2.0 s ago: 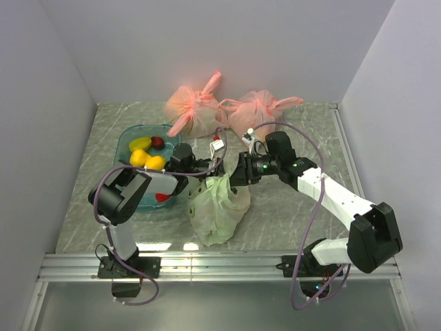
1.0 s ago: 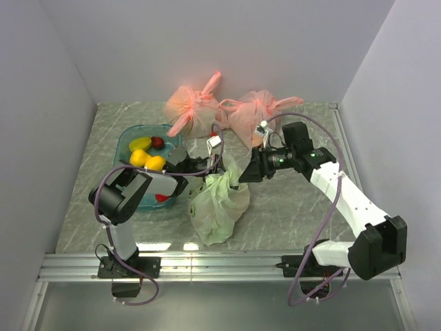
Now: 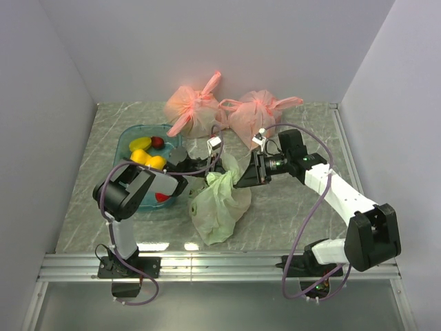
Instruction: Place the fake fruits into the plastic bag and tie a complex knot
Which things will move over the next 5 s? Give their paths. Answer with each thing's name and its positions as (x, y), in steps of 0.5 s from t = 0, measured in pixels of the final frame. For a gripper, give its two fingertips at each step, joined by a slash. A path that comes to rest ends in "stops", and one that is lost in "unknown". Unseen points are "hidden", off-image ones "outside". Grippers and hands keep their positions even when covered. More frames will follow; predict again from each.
robot's left gripper: (238, 188)/(237, 186) (237, 191)/(237, 188) (236, 191)/(236, 188) (238, 185)/(238, 184) (237, 183)/(237, 182) (232, 176)/(232, 176) (226, 170)/(225, 170) (191, 136)/(198, 147) (180, 136)/(189, 152) (197, 127)/(202, 146) (223, 139)/(223, 157)
robot's right gripper: (236, 185)/(239, 185) (232, 188)/(236, 187) (230, 188)/(234, 186) (232, 183)/(237, 181) (237, 182)/(237, 182) (240, 184)/(240, 184) (243, 185)/(244, 184) (228, 161)/(230, 158) (240, 166)/(247, 158) (236, 175)/(243, 171) (228, 179)/(232, 178)

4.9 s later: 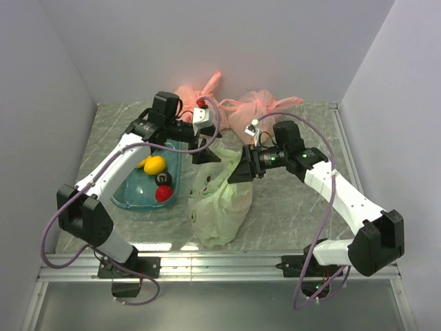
light green plastic bag: (220, 199) (221, 200) (222, 201) (221, 203) (221, 204) (227, 194) (238, 177) (237, 179) stops
robot's left gripper: (221, 137)/(221, 159) (210, 140)/(210, 140) (220, 178)/(220, 178) (228, 169)/(228, 169) (229, 168)/(229, 168) (230, 174)/(230, 174) (211, 131)/(211, 131) (226, 156)/(226, 156) (224, 152)/(224, 152) (223, 151)/(223, 151) (243, 148)/(243, 148)
robot's right gripper: (228, 180)/(234, 178) (246, 176)/(246, 176) (235, 162)/(235, 162) (242, 170)/(250, 163) (237, 171)/(245, 165) (232, 174)/(240, 166) (269, 137)/(269, 137) (242, 144)/(242, 144) (258, 143)/(272, 133) (250, 159)/(261, 144) (241, 162)/(241, 160)

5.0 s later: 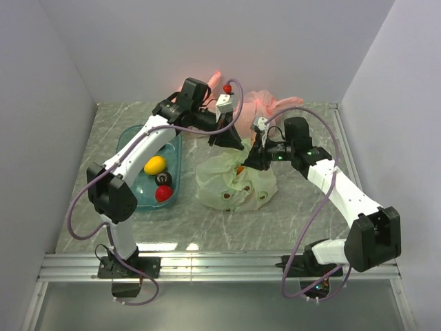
robot's left gripper: (244, 147)/(244, 147) (246, 147)/(246, 147) (249, 146)/(249, 146) (223, 118)/(224, 131) (210, 131)/(211, 147) (220, 142)/(218, 149) (219, 156)/(219, 156) (243, 171)/(243, 171) (237, 154)/(237, 154) (217, 149)/(217, 149) (203, 130)/(212, 144)
robot's right gripper: (240, 163)/(241, 160) (235, 168)/(238, 157) (233, 164)/(235, 157) (234, 161)/(234, 161) (235, 162)/(235, 162) (236, 162)/(236, 162) (234, 155)/(234, 155) (241, 159)/(241, 159) (243, 160)/(243, 160) (240, 155)/(240, 155) (244, 155)/(244, 155)

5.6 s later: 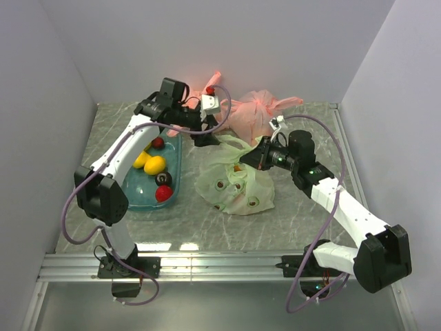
light green plastic bag: (235, 180) (235, 184) (236, 188) (237, 188) (240, 189) (238, 191) (235, 192) (230, 195) stops
robot's left gripper: (218, 125)/(220, 143) (218, 137)/(218, 137) (227, 191)/(227, 191) (245, 170)/(245, 170) (249, 167)/(249, 167) (249, 167)/(249, 167) (251, 168)/(251, 168) (248, 178)/(248, 178) (249, 176)/(249, 176) stops
robot's right gripper: (240, 158)/(240, 158) (239, 159)/(239, 159) (235, 163)/(235, 163) (236, 162)/(236, 162) (229, 169)/(240, 165) (262, 154)/(268, 151) (241, 180)/(250, 178) (232, 177)/(240, 177) (228, 180)/(236, 179) (226, 180)/(236, 179) (245, 191)/(255, 184)

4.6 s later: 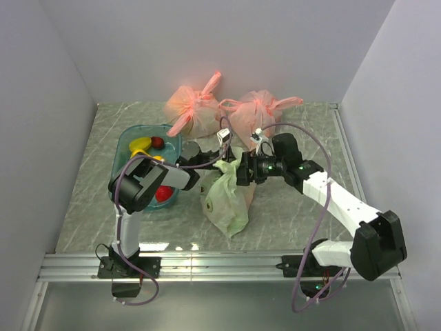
robot's left gripper: (251, 174)/(251, 174) (251, 175)/(251, 175) (251, 176)/(251, 176) (252, 176)/(252, 176) (252, 178)/(252, 178) (252, 178)/(252, 178) (252, 180)/(252, 179) (252, 182)/(252, 180) (229, 169)/(229, 169) (199, 150)/(201, 168) (227, 163)/(226, 182)
robot's right gripper: (229, 182)/(239, 180) (248, 187)/(257, 182) (237, 181)/(245, 178) (226, 178)/(235, 177) (247, 179)/(256, 176) (250, 174)/(256, 174) (248, 174)/(254, 175) (250, 175)/(250, 175) stops

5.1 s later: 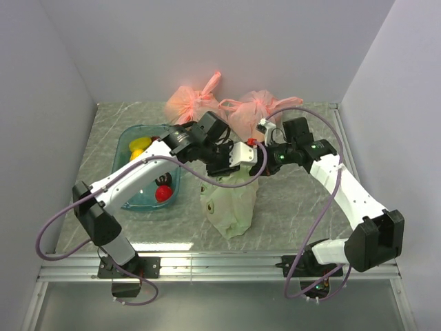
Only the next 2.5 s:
light green plastic bag: (229, 195) (229, 188) (231, 188) (230, 184) (228, 186) (227, 187)
robot's left gripper: (229, 166)/(229, 175) (197, 167)/(197, 167) (189, 178)/(189, 178) (192, 169)/(192, 169) (199, 162)/(199, 163) (194, 154)/(204, 168)
robot's right gripper: (250, 173)/(250, 173) (270, 169)/(270, 169) (283, 186)/(283, 186) (286, 182)/(286, 182) (251, 181)/(260, 163) (242, 192)/(251, 175)

